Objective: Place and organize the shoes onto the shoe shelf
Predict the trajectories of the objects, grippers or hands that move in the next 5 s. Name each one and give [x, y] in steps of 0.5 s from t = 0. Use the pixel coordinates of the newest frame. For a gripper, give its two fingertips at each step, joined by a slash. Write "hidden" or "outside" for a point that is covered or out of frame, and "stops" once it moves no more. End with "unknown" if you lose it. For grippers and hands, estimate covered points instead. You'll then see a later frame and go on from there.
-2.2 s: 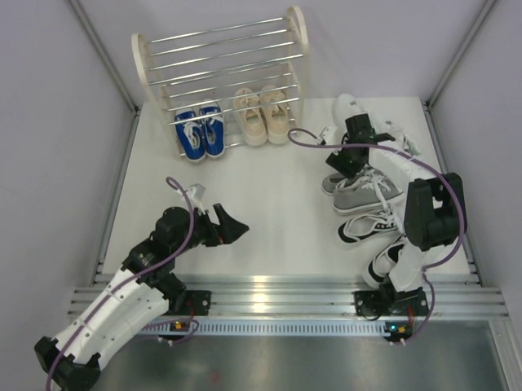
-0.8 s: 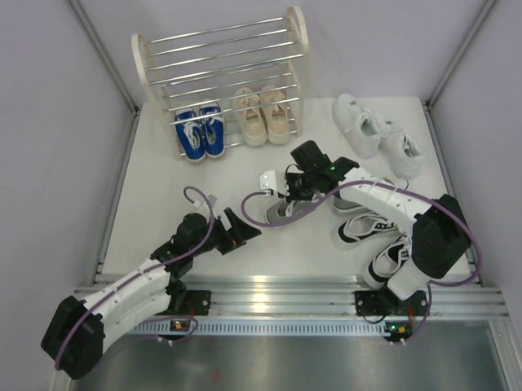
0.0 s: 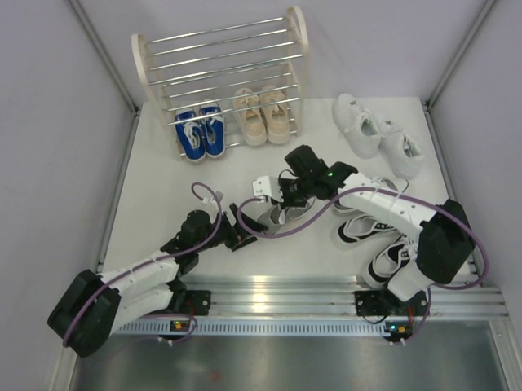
grey sneaker with white laces: [287, 210] [287, 210] [282, 209] [276, 206] [274, 206] [274, 208] [271, 212] [272, 214] [273, 215] [275, 218] [275, 223]
robot's left gripper: [256, 237]/[267, 227] [262, 233]/[268, 226] [262, 231]/[265, 228] [251, 226]/[254, 224] [248, 231]/[252, 229] [248, 233]/[251, 231] [247, 237]/[254, 232] [247, 240]/[258, 232] [251, 236]/[258, 231] stops
robot's right gripper: [279, 203]/[279, 203] [279, 204]/[279, 203] [279, 205]/[279, 204] [279, 212]/[277, 195] [290, 211]/[286, 190] [274, 211]/[273, 209] [271, 210]/[271, 208] [272, 212]/[272, 211] [275, 210]/[274, 209] [273, 213]/[273, 212] [273, 218]/[273, 217]

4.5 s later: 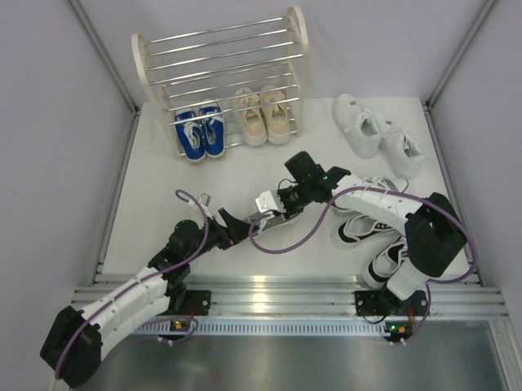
grey sneaker with white laces: [275, 218] [275, 223] [268, 222] [248, 190] [227, 135] [208, 117] [189, 101] [178, 99] stops
robot's left gripper: [247, 232]/[257, 226] [249, 233]/[256, 227] [240, 232]/[246, 229] [225, 208]/[232, 205] [209, 160]/[217, 155] [184, 126]/[188, 118] [184, 120]/[187, 111] [176, 121]/[177, 112] [177, 126]/[178, 109] [175, 127]/[174, 102] [178, 139]/[178, 112]
robot's right gripper: [273, 214]/[273, 212] [273, 219]/[273, 218] [275, 227]/[266, 199] [317, 182]/[327, 151] [332, 193]/[345, 167] [333, 195]/[345, 168] [333, 195]/[345, 169] [333, 196]/[345, 169] [335, 194]/[348, 168] stops

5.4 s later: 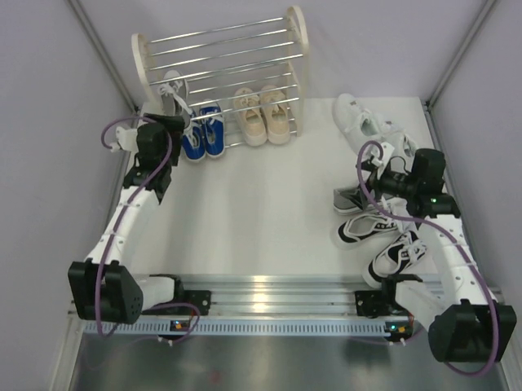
grey sneaker with white laces: [370, 196] [370, 196] [370, 196] [370, 196] [370, 196] [372, 191] [333, 194] [306, 202] [303, 202] [301, 201] [299, 202]
robot's left gripper: [175, 144]/[180, 117] [200, 175]/[220, 170] [206, 194]/[225, 197] [206, 195]/[226, 198] [207, 195]/[226, 198] [216, 200]/[232, 202] [260, 219]/[271, 217] [279, 227]/[286, 227] [282, 226]/[288, 225] [269, 210]/[276, 205] [269, 204]/[275, 199]
robot's right gripper: [341, 192]/[356, 166] [365, 186]/[385, 168] [370, 188]/[389, 167] [362, 191]/[373, 171] [368, 199]/[369, 187] [369, 192]/[369, 191] [339, 182]/[339, 181] [311, 200]/[310, 198] [310, 198]/[309, 197] [305, 193]/[305, 192] [302, 197]/[302, 196]

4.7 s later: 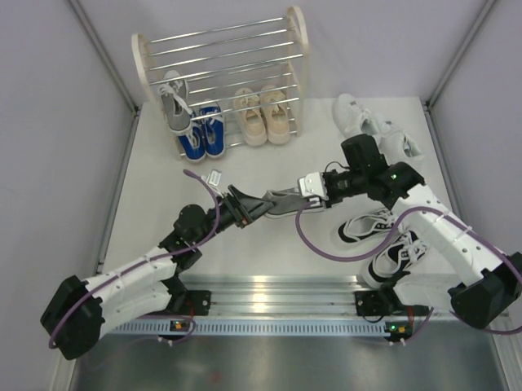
grey sneaker with white laces: [299, 201] [299, 202] [299, 204] [291, 227] [278, 223] [252, 192] [241, 156] [234, 119] [230, 111] [227, 104] [225, 99]
robot's left gripper: [269, 206]/[276, 201] [270, 205]/[274, 201] [271, 207]/[276, 203] [260, 220]/[268, 216] [247, 219]/[254, 215] [221, 204]/[227, 197] [215, 170]/[221, 162] [204, 135]/[208, 125] [200, 126]/[203, 113] [207, 110]/[211, 97] [215, 119]/[220, 102]
robot's right gripper: [304, 196]/[304, 194] [303, 197]/[303, 195] [304, 198]/[303, 197] [300, 202]/[297, 188] [301, 200]/[299, 179] [302, 210]/[300, 186] [318, 209]/[321, 186] [332, 207]/[337, 186] [336, 204]/[343, 183] [342, 202]/[349, 182] [342, 202]/[350, 182]

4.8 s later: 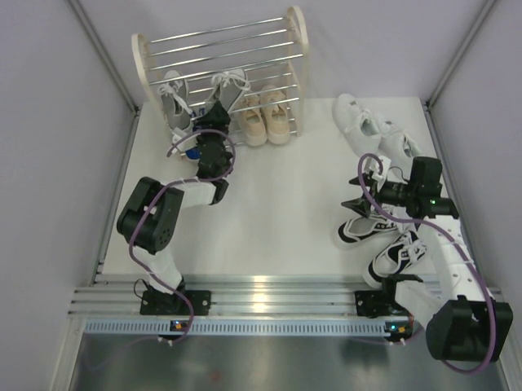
robot's left gripper: [212, 117]/[217, 101] [222, 125]/[229, 105] [227, 133]/[237, 113] [228, 137]/[237, 120] [226, 129]/[235, 115] [224, 132]/[232, 122] [226, 125]/[229, 123] [221, 127]/[224, 123] [212, 127]/[215, 123] [206, 127]/[208, 122] [217, 130]/[219, 126]

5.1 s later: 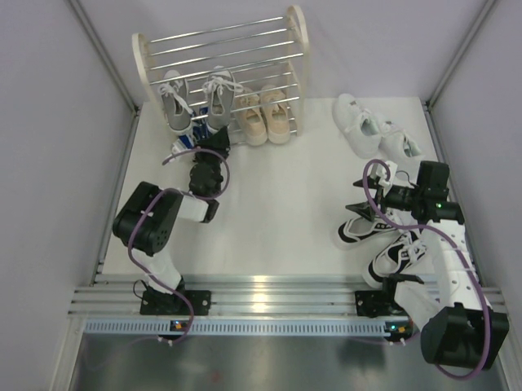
grey sneaker with white laces: [219, 99] [219, 103] [218, 103] [218, 103] [219, 97] [208, 99] [199, 93] stops
robot's left gripper: [222, 131]/[224, 127] [223, 143]/[231, 131] [221, 139]/[231, 125] [220, 126]/[228, 113] [219, 120]/[222, 115] [209, 120]/[212, 114] [204, 110]/[206, 103] [207, 112]/[209, 105] [210, 110]/[211, 103] [210, 118]/[212, 106] [209, 122]/[210, 104]

